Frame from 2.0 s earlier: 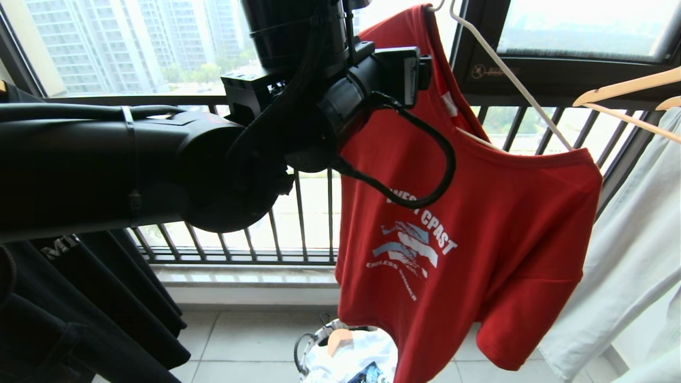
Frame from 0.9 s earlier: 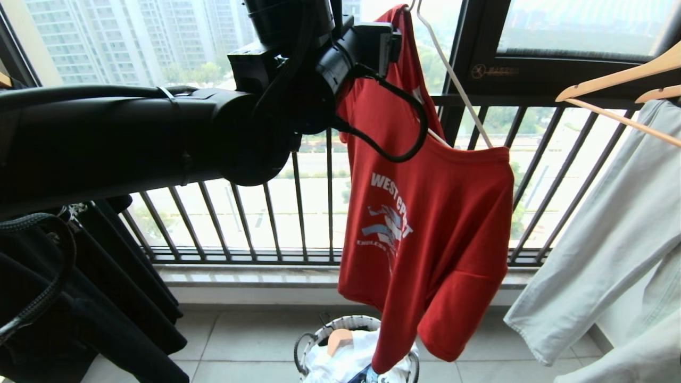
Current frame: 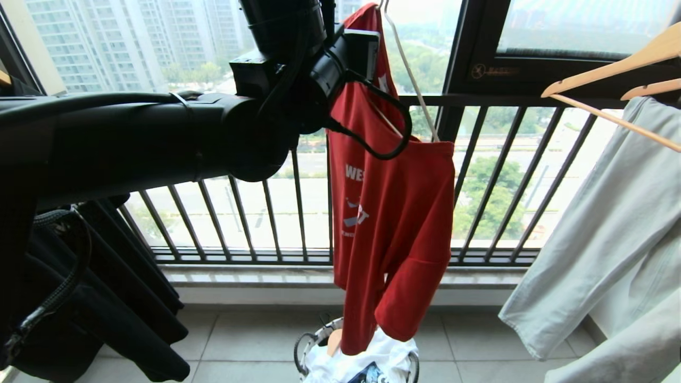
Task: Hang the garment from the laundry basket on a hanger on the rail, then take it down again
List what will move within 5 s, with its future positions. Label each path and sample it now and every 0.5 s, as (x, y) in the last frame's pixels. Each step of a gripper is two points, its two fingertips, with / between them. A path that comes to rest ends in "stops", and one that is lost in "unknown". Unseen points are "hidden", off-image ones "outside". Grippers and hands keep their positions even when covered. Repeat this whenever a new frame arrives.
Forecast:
red printed T-shirt: (389, 187) (381, 183) (381, 187) (384, 188) (401, 192) (417, 198) (424, 204) (431, 206) (427, 202) (424, 194) (419, 184)
white wire hanger: (396, 64) (390, 64) (389, 65) (394, 65) (412, 66) (426, 69) (435, 73) (443, 74) (443, 74) (443, 71) (442, 67)
robot's left gripper: (348, 28)/(350, 29) (343, 21)/(346, 21) (341, 15)/(344, 15) (345, 14)/(348, 14) (366, 16)/(369, 16) (375, 17)/(378, 17) (387, 15)/(390, 14) (389, 11)/(392, 10) (386, 3)/(389, 3) outside outside
robot's right gripper: outside outside outside outside (657, 147)/(658, 146) (574, 55)/(574, 56) (519, 41)/(522, 46) (479, 24)/(489, 38) (432, 49)/(456, 58) (429, 56)/(446, 59) (438, 57)/(440, 57)

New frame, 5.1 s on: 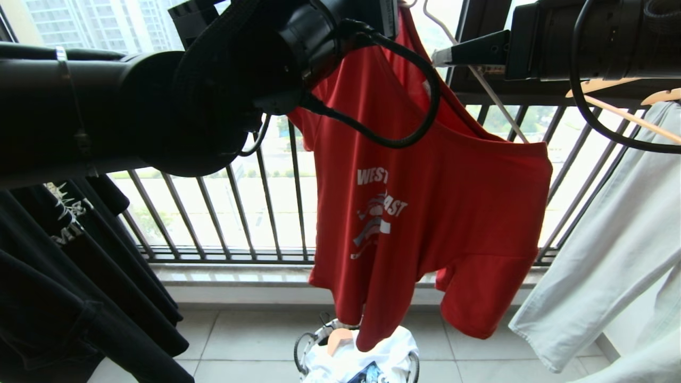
red printed T-shirt: (418, 181) (413, 166) (419, 169) (425, 173) (431, 177) (437, 181) (442, 186) (452, 194) (468, 202) stops
white wire hanger: (442, 66) (438, 61) (436, 59) (438, 58) (441, 60) (443, 62) (446, 64) (453, 66) stops
robot's left gripper: outside outside outside (296, 11)/(299, 10) (287, 20)/(317, 15) (284, 63)/(336, 63) (264, 82)/(305, 83) (256, 115)/(258, 115) (247, 119)/(249, 120) (235, 134)/(237, 135) (195, 154)/(197, 154)
robot's right gripper: (439, 58)/(440, 58) (445, 59)/(446, 59) (449, 56)/(450, 56) (450, 55)/(451, 55) (451, 54)/(452, 54) (451, 55)/(452, 55) (452, 54)/(453, 55) (445, 54)/(458, 56) (466, 31)/(493, 36) (553, 29)/(571, 36) outside

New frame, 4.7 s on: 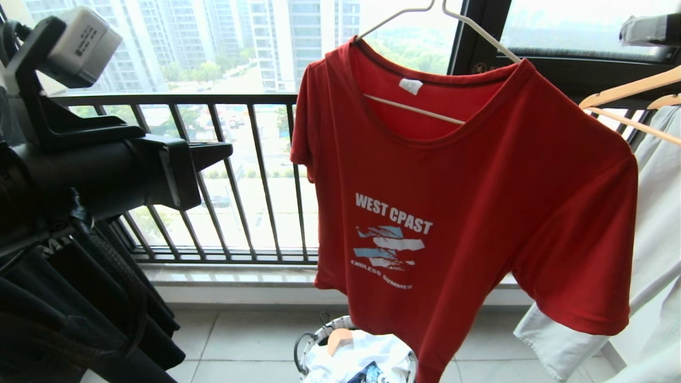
robot's left gripper: (228, 143)/(230, 143) (116, 156)/(119, 156) outside outside outside outside outside stops
robot's right gripper: (632, 27)/(638, 32) outside outside outside outside outside outside stops

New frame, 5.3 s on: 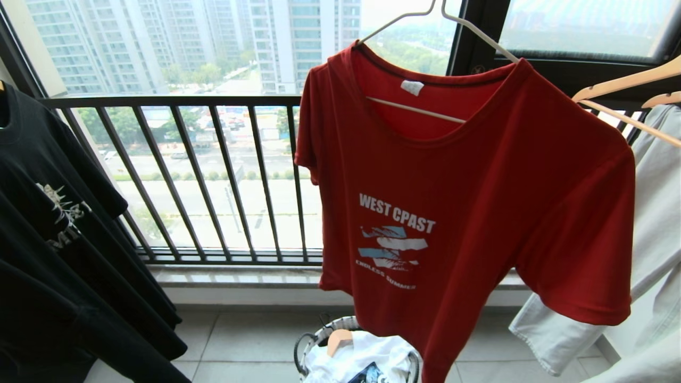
red printed T-shirt: (462, 207) (463, 210) (464, 207) (465, 204) (461, 205) (463, 207) (468, 210) (472, 212) (469, 209) (458, 201) (454, 195)
robot's right gripper: outside outside outside outside outside outside (650, 46)/(651, 46) (533, 33)/(544, 30) (463, 21)/(496, 12) (427, 39)/(470, 26) (421, 35)/(468, 21)

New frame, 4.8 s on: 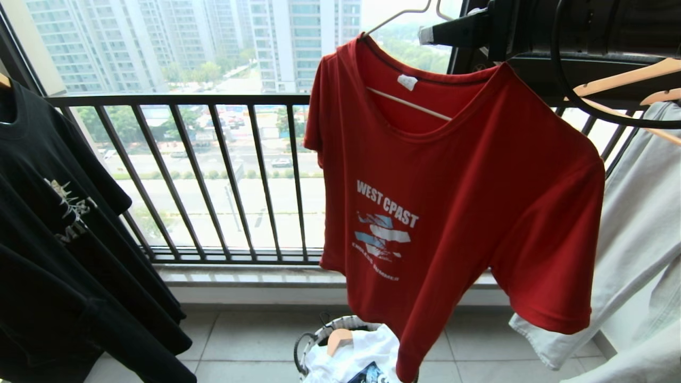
red printed T-shirt: (452, 197) (457, 191) (461, 185) (468, 183) (477, 195) (493, 195) (509, 181) (512, 229) (505, 271) (483, 284) (460, 270)
white wire hanger: (450, 68) (457, 62) (463, 55) (468, 50) (471, 56) (492, 50) (509, 35) (536, 73) (520, 119) (486, 144) (464, 143)
robot's right gripper: (424, 32)/(470, 19) (431, 31)/(459, 22) (450, 22)/(452, 22) (455, 10)/(458, 10) (455, 15)/(458, 14) (476, 3)/(479, 2) outside outside (517, 72)/(519, 72) (476, 110)/(478, 109) (458, 135)/(460, 134)

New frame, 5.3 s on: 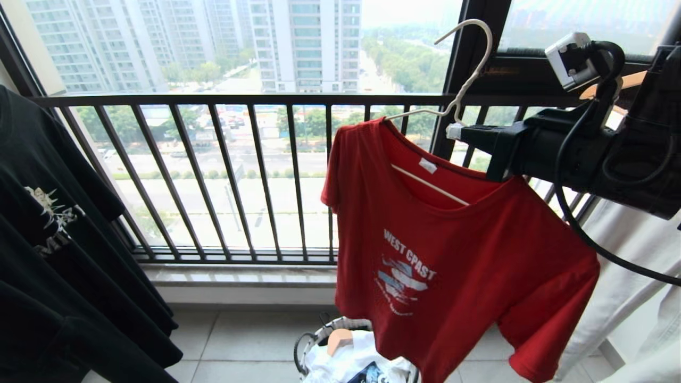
red printed T-shirt: (452, 263) (442, 275) (430, 277) (415, 266) (411, 261) (412, 256) (411, 259) (408, 262) stops
white wire hanger: (455, 145) (443, 165) (429, 176) (413, 173) (413, 171) (414, 168) (413, 170) (409, 173) (402, 175) (402, 172) (402, 169)
robot's left gripper: outside outside outside (110, 277)/(112, 278) (278, 196)/(279, 197) (338, 197)/(340, 197) (327, 177)/(350, 175) (322, 175)/(361, 172) (316, 168)/(360, 162) (312, 163)/(357, 160) (300, 157)/(344, 152)
robot's right gripper: (453, 129)/(455, 128) (437, 149)/(439, 148) (420, 147)/(422, 146) (409, 155)/(411, 155) (408, 153)/(410, 153) (410, 150)/(412, 150) (409, 152)/(411, 152) (408, 151)/(410, 150) (397, 157)/(399, 156) (399, 153)/(401, 152) (400, 152)/(403, 151)

